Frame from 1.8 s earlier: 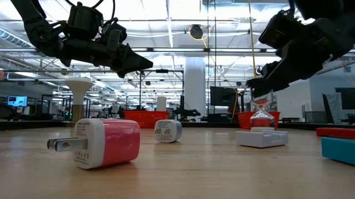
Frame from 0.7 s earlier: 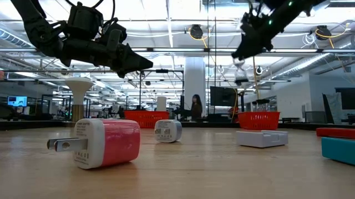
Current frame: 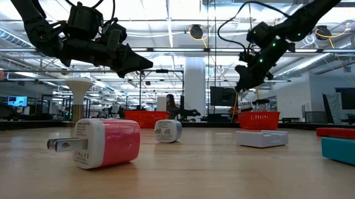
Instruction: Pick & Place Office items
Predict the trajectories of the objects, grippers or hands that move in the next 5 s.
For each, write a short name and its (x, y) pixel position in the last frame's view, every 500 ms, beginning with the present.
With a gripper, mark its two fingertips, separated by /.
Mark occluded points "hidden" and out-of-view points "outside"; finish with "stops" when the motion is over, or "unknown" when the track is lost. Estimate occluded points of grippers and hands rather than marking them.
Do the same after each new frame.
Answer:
glass hourglass: (245, 102) (246, 109) (246, 111) (247, 112) stops
robot's left gripper: (154, 64)/(154, 64) (154, 64)/(154, 64) (154, 65)/(154, 64) (154, 65)/(154, 64) (154, 65)/(154, 64) (154, 63)/(154, 62) (158, 58)/(158, 57) (153, 77)/(154, 76) (117, 98)/(119, 96) (139, 92)/(134, 90) (176, 101)/(160, 113)
robot's right gripper: (237, 89)/(243, 89) (239, 95)/(245, 95) (239, 99)/(246, 99) (240, 99)/(247, 99) (238, 94)/(248, 94) (238, 73)/(240, 74) (236, 63)/(236, 64) (237, 61)/(237, 61) (237, 57)/(237, 57) (237, 55)/(237, 55) (237, 53)/(237, 53)

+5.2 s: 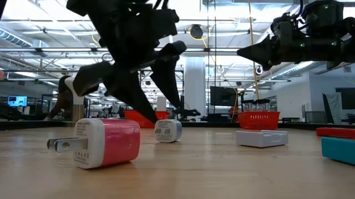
blue and white USB charger: (168, 131) (179, 131) (186, 131) (186, 129) (187, 116) (185, 89) (180, 82) (181, 77) (181, 76) (178, 88) (174, 106)
robot's left gripper: (179, 107)/(158, 121) (198, 115)/(175, 133) (194, 116)/(182, 126) (189, 119)/(182, 126) (192, 131)/(191, 135) (187, 90)/(190, 87) (185, 83)/(187, 81) (186, 78)/(188, 75) (186, 74)/(188, 70) (163, 83)/(169, 79) (132, 88)/(134, 83)
robot's right gripper: (237, 50)/(237, 51) (238, 48)/(238, 48) (238, 48)/(238, 48) (238, 46)/(238, 46) (238, 47)/(238, 47) (225, 65)/(225, 65) (196, 60)/(196, 68) (188, 60)/(187, 65) (187, 61)/(187, 62) (183, 58)/(184, 60) (167, 90)/(168, 90)

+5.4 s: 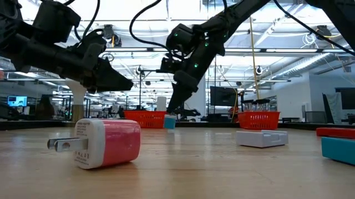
blue and white USB charger: (170, 122) (170, 123) (171, 124) (171, 124) (171, 124) (171, 124) (171, 124) (171, 124) (165, 112) (152, 100) (146, 98)
robot's left gripper: (132, 87)/(134, 85) (132, 88)/(134, 85) (138, 81)/(140, 77) (153, 80)/(157, 77) (162, 96)/(172, 93) (169, 109)/(185, 106) (167, 115)/(182, 113) (167, 126)/(180, 125) (169, 120)/(176, 120) (149, 96)/(156, 96) (147, 100)/(153, 99)
robot's right gripper: (169, 110)/(169, 110) (167, 108)/(167, 108) (166, 94)/(167, 95) (209, 90)/(209, 90) (227, 78)/(227, 78) stops

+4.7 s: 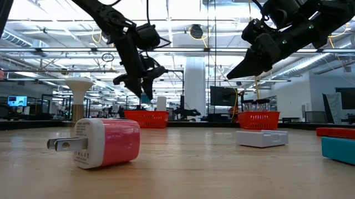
robot's left gripper: (146, 100)/(152, 99) (146, 102)/(152, 101) (146, 108)/(153, 107) (147, 115)/(154, 114) (148, 120)/(155, 119) (147, 117)/(157, 116) (159, 94)/(164, 93) (177, 94)/(177, 94) (188, 77)/(188, 77) (176, 84)/(177, 83) (176, 84)/(177, 84)
robot's right gripper: (227, 76)/(227, 76) (227, 76)/(227, 76) (227, 75)/(227, 75) (227, 75)/(227, 75) (227, 75)/(227, 75) (227, 75)/(227, 75) (227, 75)/(227, 75) (227, 75)/(227, 75) (227, 74)/(227, 74) (230, 65)/(230, 65) (279, 83)/(265, 88)

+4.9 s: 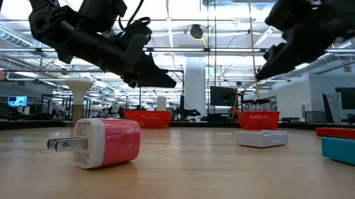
flat white box: (262, 138) (262, 138) (262, 138) (233, 103) (205, 68) (196, 39) (192, 12) (190, 5) (147, 14) (35, 16) hidden
robot's left gripper: (176, 84)/(177, 84) (176, 84)/(177, 83) (176, 83)/(177, 83) (176, 79)/(177, 78) (168, 59)/(168, 53) (175, 23)/(176, 5) (191, 9)/outside outside outside (71, 14)/outside outside
robot's right gripper: (267, 74)/(259, 79) (291, 120)/(263, 118) (284, 145)/(258, 141) (260, 123)/(248, 125) (206, 66)/(204, 73) (196, 15)/(194, 28) (197, 11)/(194, 23) (199, 7)/(195, 21) (197, 52)/(197, 60) (199, 64)/(199, 64) (199, 64)/(199, 64)

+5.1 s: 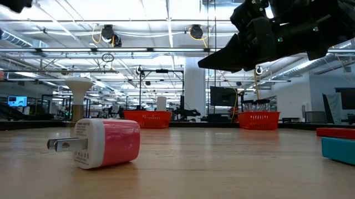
robot's left gripper: outside outside (26, 29)/(9, 18) (125, 21)/(125, 21) (154, 48)/(154, 48) (150, 70)/(151, 70) (141, 83)/(141, 82) (107, 123)/(105, 125) (118, 116)/(118, 119) (123, 118)/(116, 124) (121, 115)/(109, 118)
robot's right gripper: (199, 64)/(199, 64) (199, 63)/(199, 63) (196, 52)/(196, 52) (203, 48)/(203, 48) (211, 65)/(211, 65) (219, 81)/(219, 81) (226, 97)/(226, 97) stops

